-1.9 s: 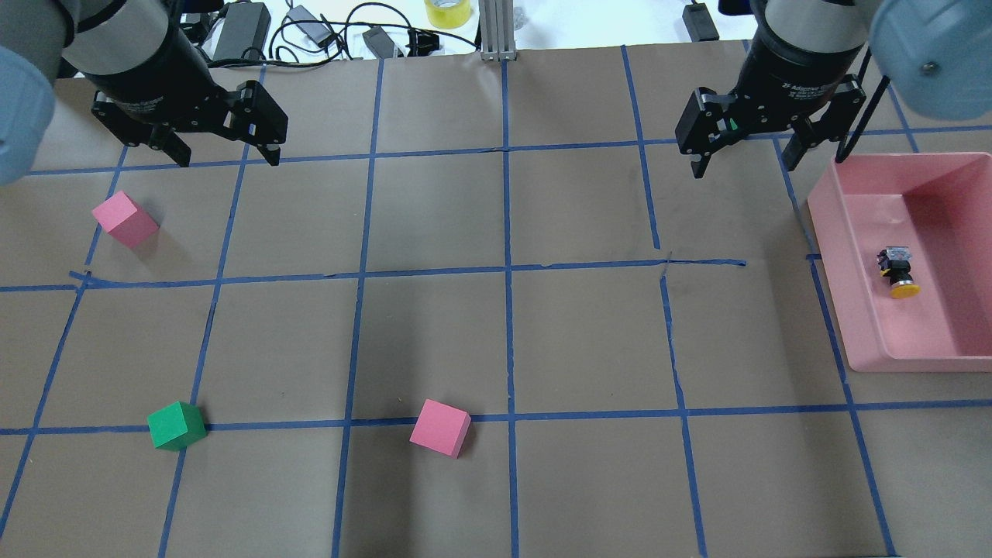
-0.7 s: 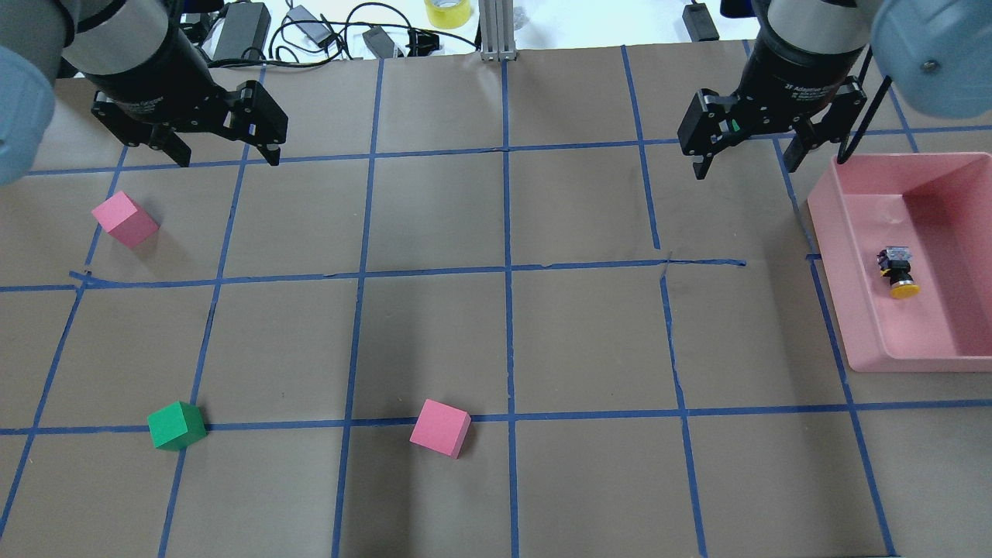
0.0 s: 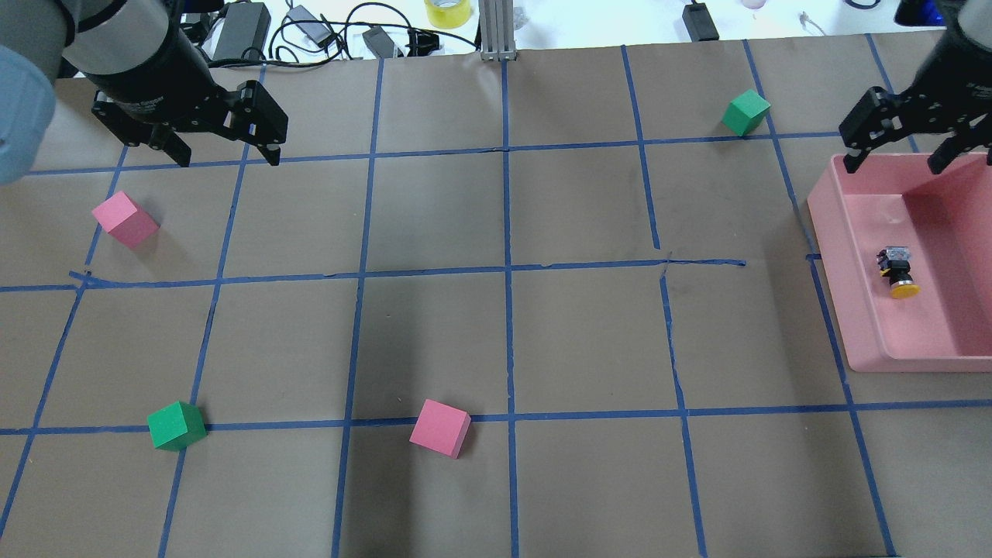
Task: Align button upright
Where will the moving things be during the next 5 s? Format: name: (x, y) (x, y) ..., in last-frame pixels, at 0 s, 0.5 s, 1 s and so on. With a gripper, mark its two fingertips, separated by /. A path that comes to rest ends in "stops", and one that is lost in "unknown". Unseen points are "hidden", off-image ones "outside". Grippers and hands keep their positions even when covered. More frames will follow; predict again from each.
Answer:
black push button with yellow cap: (897, 271) (897, 271) (897, 271) (897, 271) (897, 271) (897, 271) (899, 270) (907, 263) (929, 231) (932, 177) (798, 180)
robot's right gripper: (851, 167)/(930, 167) (913, 183)/outside (887, 215)/(958, 218) (888, 254)/(956, 263) (880, 258)/(945, 268) (873, 261)/(936, 271) (871, 269)/(925, 278) (891, 264)/(919, 269) (912, 236)/(942, 240) (908, 180)/(940, 182) (758, 154)/(788, 153)

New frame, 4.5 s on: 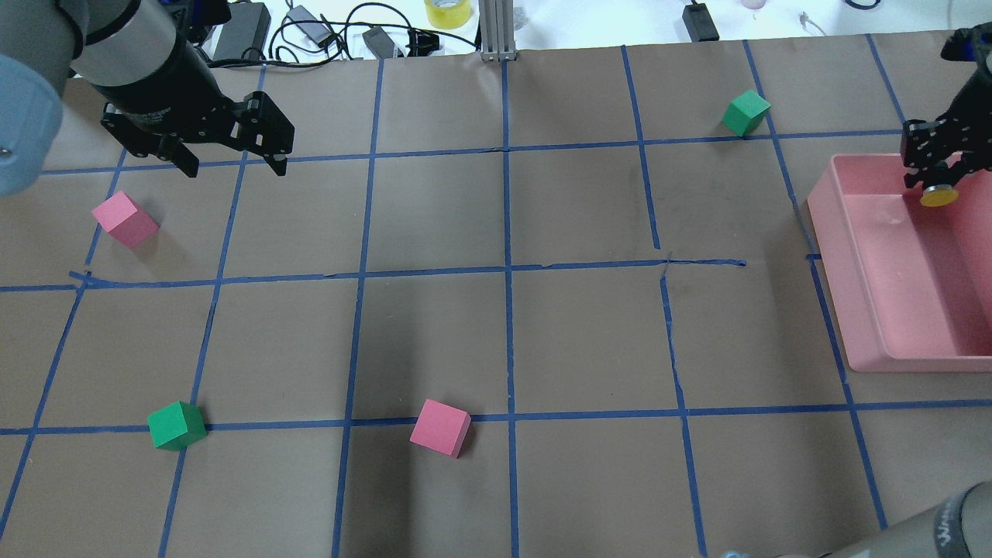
black push button with yellow cap: (935, 177) (801, 180) (667, 183) (534, 186) (498, 207) (494, 211) (490, 216) stops
robot's left gripper: (199, 171)/(281, 169) (199, 171)/(280, 168) (196, 168)/(278, 166) (206, 159)/(285, 157) (249, 186)/(318, 185) (276, 233)/(339, 231) (293, 279)/(353, 277) (287, 250)/(348, 247) (300, 240)/(359, 239) (319, 253)/(374, 253) (356, 248)/(410, 248)
robot's right gripper: (909, 181)/(941, 183) (763, 154)/(792, 153) (606, 171)/(631, 172) (511, 193)/(534, 196) (487, 208)/(509, 212) (482, 213)/(504, 216) (478, 215)/(505, 217) (469, 199)/(522, 202) (527, 184)/(586, 173) (615, 174)/(687, 161) (653, 179)/(728, 164)

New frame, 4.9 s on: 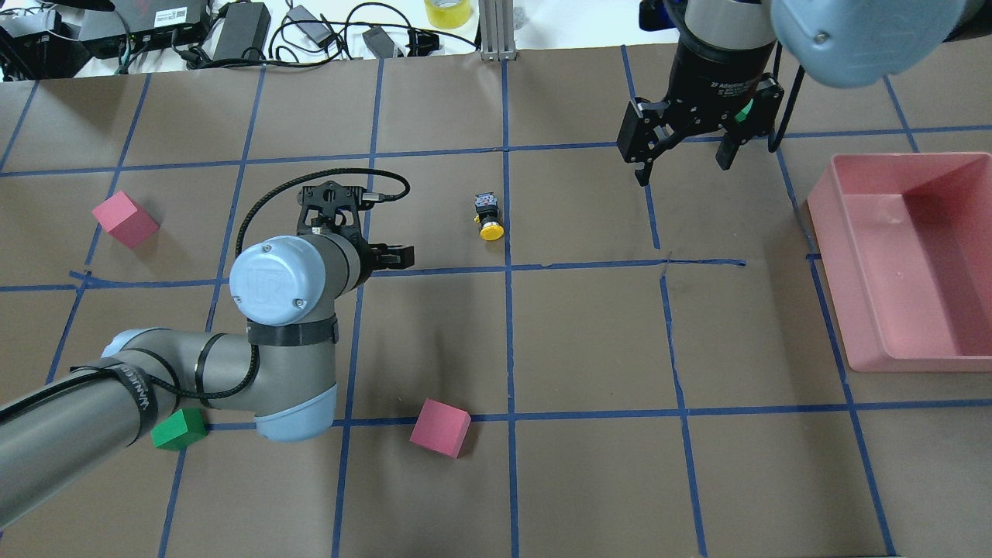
black push button with yellow cap: (488, 217) (488, 217) (488, 217) hidden hidden hidden hidden hidden (449, 211) (471, 226) (509, 254)
robot's left gripper: (347, 250)/(401, 250) (391, 236)/(444, 235) (446, 228)/(498, 222) (462, 230)/(510, 224) (470, 232)/(509, 229) (478, 228)/(501, 227) (478, 216)/(501, 217) (455, 195)/(480, 196) (437, 210)/(462, 210) (455, 249)/(480, 243) (504, 267)/(524, 249)
robot's right gripper: (646, 179)/(720, 165) (680, 168)/(759, 152) (698, 172)/(780, 151) (703, 178)/(779, 147) (679, 173)/(761, 159) stops

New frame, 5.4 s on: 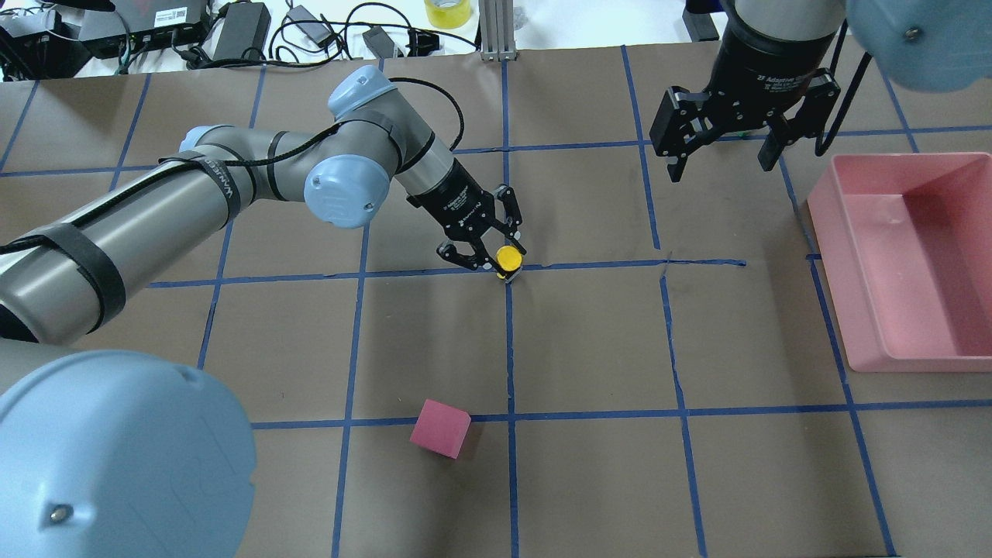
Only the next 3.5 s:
robot's left gripper: (504, 271)/(521, 253) (491, 278)/(522, 245) (450, 256)/(494, 219) (328, 212)/(390, 193) (240, 189)/(318, 187) (226, 176)/(309, 179) (243, 161)/(323, 162) (246, 162)/(325, 163)

